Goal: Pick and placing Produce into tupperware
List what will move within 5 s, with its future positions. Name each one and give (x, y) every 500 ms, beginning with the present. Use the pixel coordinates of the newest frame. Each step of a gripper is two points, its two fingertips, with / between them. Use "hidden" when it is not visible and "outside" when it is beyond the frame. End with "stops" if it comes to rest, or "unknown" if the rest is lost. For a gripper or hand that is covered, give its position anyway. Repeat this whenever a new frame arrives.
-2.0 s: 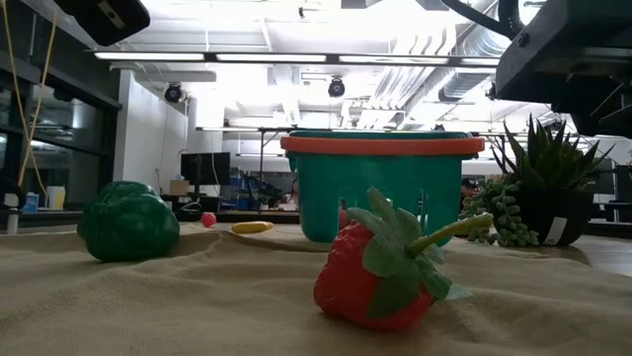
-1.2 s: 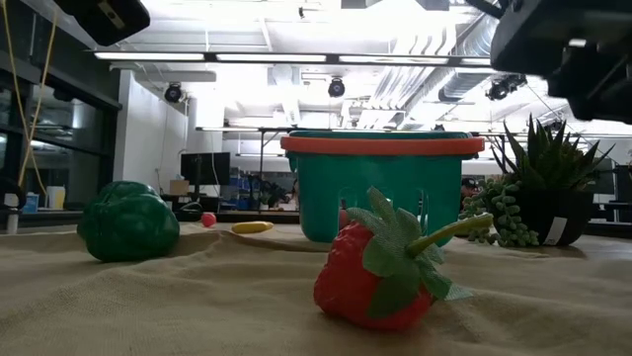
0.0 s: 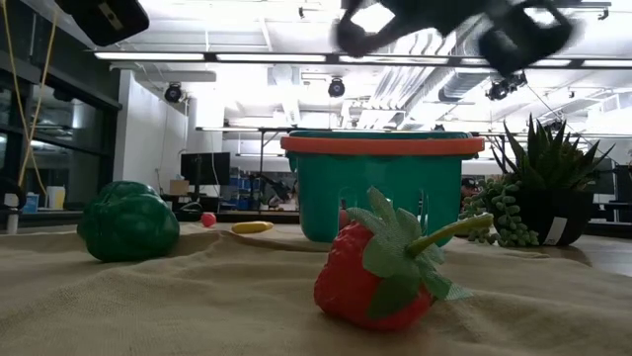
robot's left gripper: (69, 6)/outside (81, 13)/outside (100, 25)/outside (130, 38)/(118, 6) (151, 34)/(145, 3) (152, 35)/(146, 4) (151, 35)/(144, 4) (151, 34)/(142, 3) (152, 32)/(144, 0) (168, 16)/outside (173, 16)/outside
robot's right gripper: (337, 35)/(351, 50) (326, 74)/(335, 83) (354, 108)/(361, 114) (366, 122)/(370, 128) (372, 152)/(376, 156) (370, 152)/(377, 160) (382, 92)/(389, 100) (467, 44)/(478, 53) (531, 9)/(545, 26) outside outside

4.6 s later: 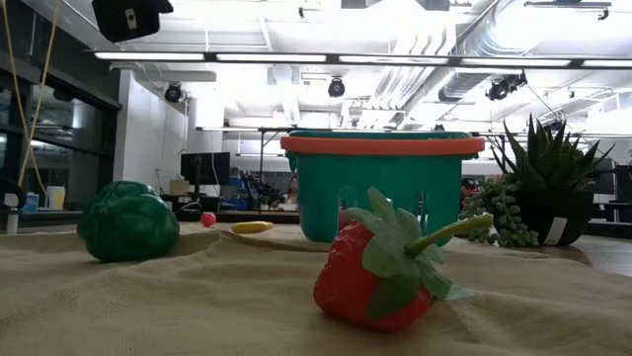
robot's left gripper: (171, 14)/outside (172, 17)/outside (179, 22)/outside (181, 23)/outside (181, 23)/outside (176, 19)/outside stops

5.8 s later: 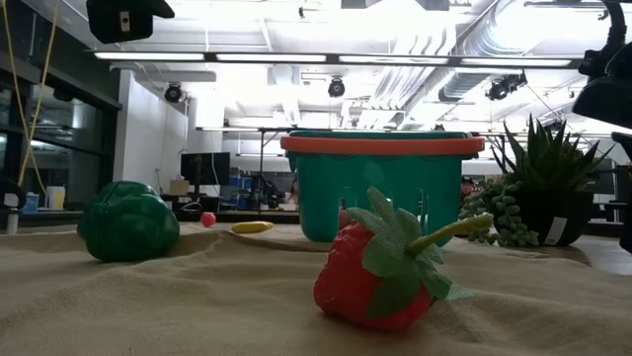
robot's left gripper: (173, 19)/outside (172, 19)/outside (167, 15)/outside (167, 15)/outside (167, 15)/outside (167, 15)/outside (167, 15)/outside (168, 16)/outside (170, 17)/outside (159, 6)/outside (162, 11)/outside
robot's right gripper: outside (622, 253)/outside (630, 258)/outside outside outside outside outside (569, 0)/(575, 10) (364, 28)/(371, 34) (336, 113)/(343, 115) (346, 165)/(353, 166)

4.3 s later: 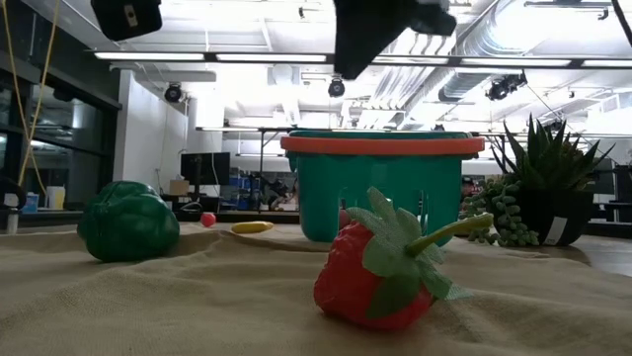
robot's left gripper: (158, 6)/outside (160, 7)/outside (169, 14)/outside (160, 11)/outside outside outside (208, 51)/(213, 41) (211, 134)/(222, 131) (205, 183)/(218, 184) (215, 189)/(228, 189) (210, 201)/(223, 202)
robot's right gripper: (341, 76)/(348, 79) (341, 159)/(348, 160) (352, 167)/(361, 167) (352, 164)/(366, 164) (349, 49)/(361, 56) outside outside outside outside outside outside

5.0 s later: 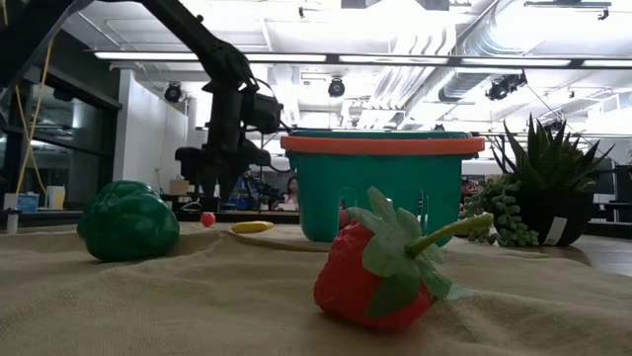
robot's left gripper: (210, 201)/(223, 202) (204, 211)/(216, 214) (204, 212)/(216, 214) (204, 212)/(216, 213) (197, 221)/(209, 223) (201, 222)/(214, 224) stops

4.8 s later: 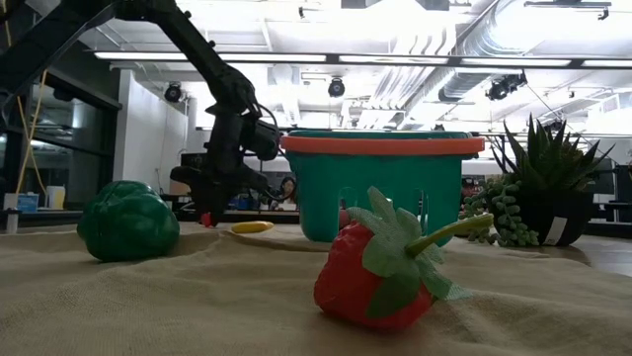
small red toy fruit: (208, 220) (209, 220) (209, 220) (209, 220) (209, 220) (209, 220) (209, 220) (209, 220) (210, 219) (225, 204) (270, 150)
robot's left gripper: (204, 222)/(212, 223) (205, 222)/(213, 224) (204, 222)/(214, 224) (205, 223)/(215, 224) (205, 223)/(215, 224) (205, 223)/(215, 224) (205, 223)/(214, 224) (205, 223)/(214, 224) (206, 223)/(215, 224) (219, 214)/(227, 214) (272, 154)/(279, 150)

